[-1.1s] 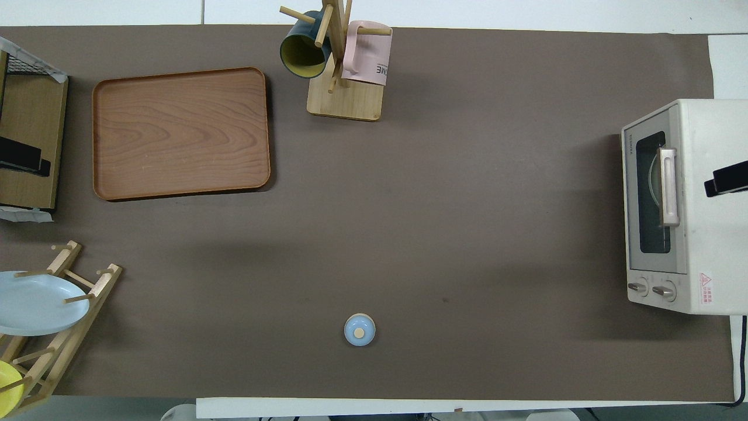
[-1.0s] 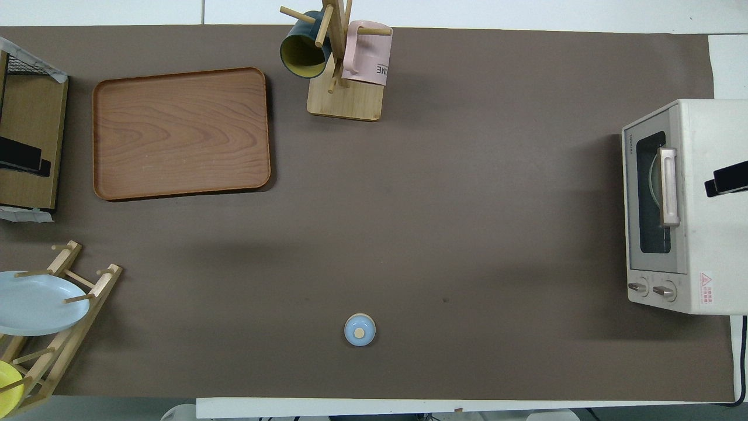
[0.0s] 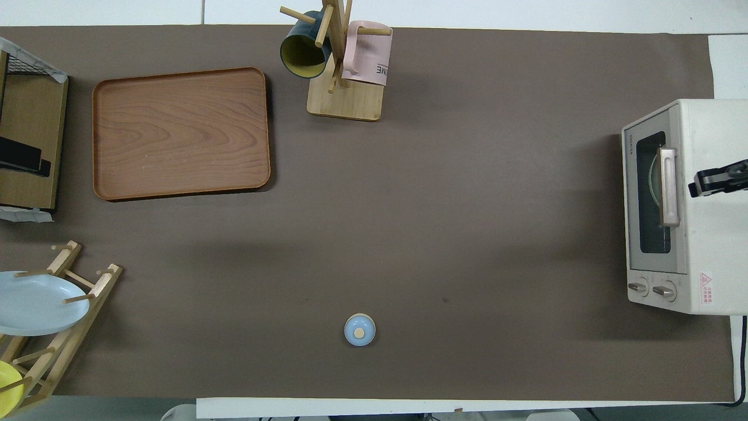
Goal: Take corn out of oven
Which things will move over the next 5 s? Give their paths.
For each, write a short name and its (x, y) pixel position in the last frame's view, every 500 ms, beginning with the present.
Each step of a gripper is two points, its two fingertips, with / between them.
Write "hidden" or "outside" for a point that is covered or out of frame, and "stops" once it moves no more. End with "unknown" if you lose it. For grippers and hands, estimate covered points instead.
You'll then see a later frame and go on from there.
toaster oven door: (652, 189) (651, 189) (643, 190) (604, 194) (590, 198) stops
pale green plate: (678, 187) (678, 187) hidden hidden (678, 187) (678, 187) hidden hidden hidden hidden (382, 218)
robot's left gripper: (40, 168)/outside (40, 168)/outside (40, 168)/outside (40, 185)/outside (38, 188)/outside (38, 188)/outside (37, 188)/outside (35, 188)/outside (35, 188)/outside (31, 188)/outside (45, 171)/outside
robot's right gripper: (704, 189)/(693, 190) (679, 189)/(678, 189) (650, 188)/(650, 188) (567, 178)/(567, 178) (547, 175)/(546, 176) (579, 172)/(555, 173) (605, 189)/(582, 189) (613, 188)/(592, 189) (599, 184)/(598, 185) (458, 191)/(457, 191) (338, 213)/(336, 213)

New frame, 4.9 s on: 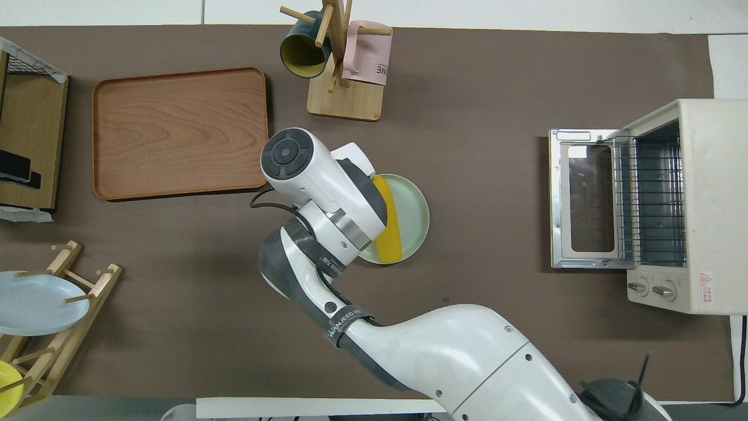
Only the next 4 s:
toaster oven door: (588, 199) (588, 199) (588, 199) (588, 199) (589, 198) (601, 195) hidden (652, 189) (652, 189)
yellow corn cob: (386, 219) (376, 221) (374, 221) (374, 221) (359, 215) (223, 159) (185, 143) stops
robot's left gripper: (31, 181)/outside (156, 177)/(103, 186) (325, 196)/(283, 208) (380, 211)/(340, 224) (373, 205)/(350, 213) (211, 137)/(186, 141) (186, 125)/(142, 129) (38, 159)/outside (43, 164)/outside
robot's right gripper: (347, 212)/(345, 212) (355, 186)/(331, 179) (492, 154)/(491, 154) (529, 182)/(529, 182) (542, 189)/(541, 189) (556, 185)/(555, 185) (639, 175)/(637, 175) (677, 181)/(647, 189) outside/(701, 189)

